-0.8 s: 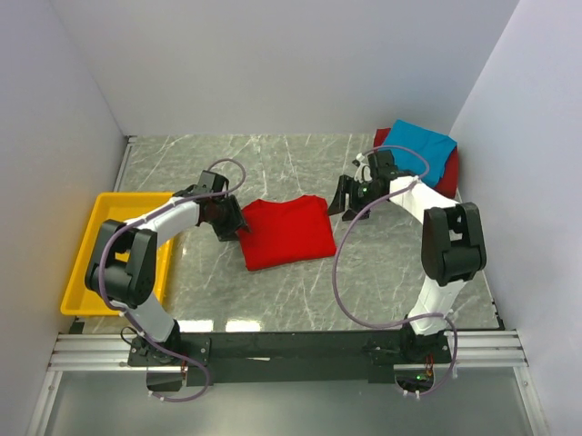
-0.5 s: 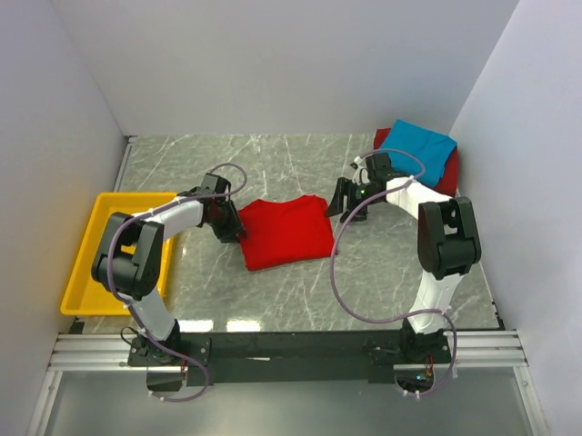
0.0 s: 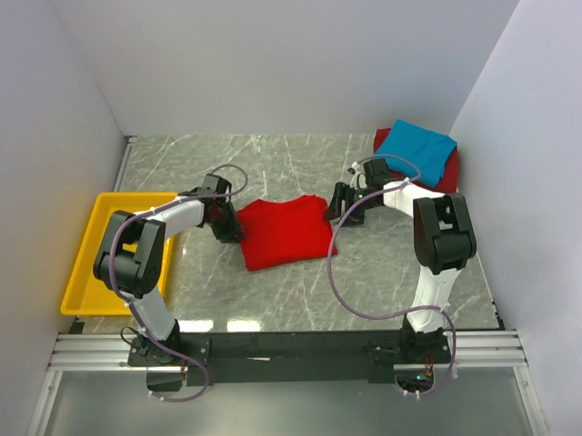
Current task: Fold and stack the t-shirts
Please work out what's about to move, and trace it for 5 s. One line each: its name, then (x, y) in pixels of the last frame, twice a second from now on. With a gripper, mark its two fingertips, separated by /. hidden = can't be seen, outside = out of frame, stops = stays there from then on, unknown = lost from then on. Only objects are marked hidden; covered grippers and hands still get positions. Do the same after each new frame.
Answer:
bright red folded t-shirt: (286, 232) (286, 232) (286, 232) (285, 232) (306, 209) (330, 178) (354, 164) (375, 147) (396, 131) (410, 125) (409, 135)
robot's left gripper: (239, 241)/(244, 238) (242, 240)/(245, 239) (245, 240)/(247, 238) (241, 240)/(254, 233) (217, 208)/(232, 197) (204, 211)/(218, 200) (199, 214)/(212, 202) (200, 215)/(212, 203) (200, 217)/(213, 205) stops
robot's right gripper: (324, 219)/(337, 224) (319, 221)/(330, 226) (303, 227)/(312, 229) (305, 227)/(306, 227) (330, 197)/(331, 197) (349, 165)/(350, 165) (367, 145)/(368, 145) (395, 121)/(396, 121) (407, 115)/(408, 115) (425, 116)/(426, 117) (432, 128)/(433, 128)

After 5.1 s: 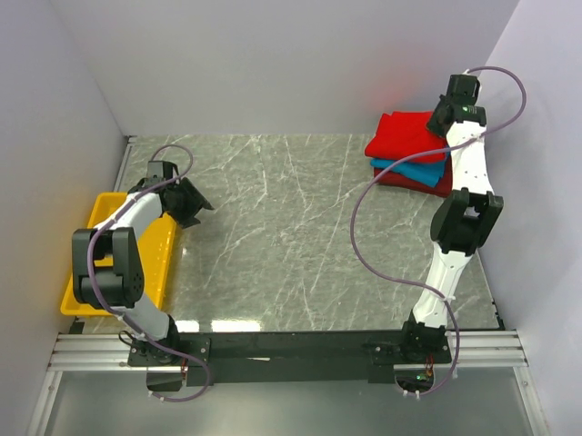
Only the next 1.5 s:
bright red folded t-shirt: (408, 137) (411, 141) (413, 144) (416, 147)
robot's left gripper: (200, 221)/(212, 208) (194, 208)/(207, 196) (189, 204)/(202, 192) (182, 215)/(197, 204)
robot's right gripper: (433, 130)/(434, 131) (430, 151)/(453, 162) (429, 151)/(456, 165) (364, 199)/(392, 205)

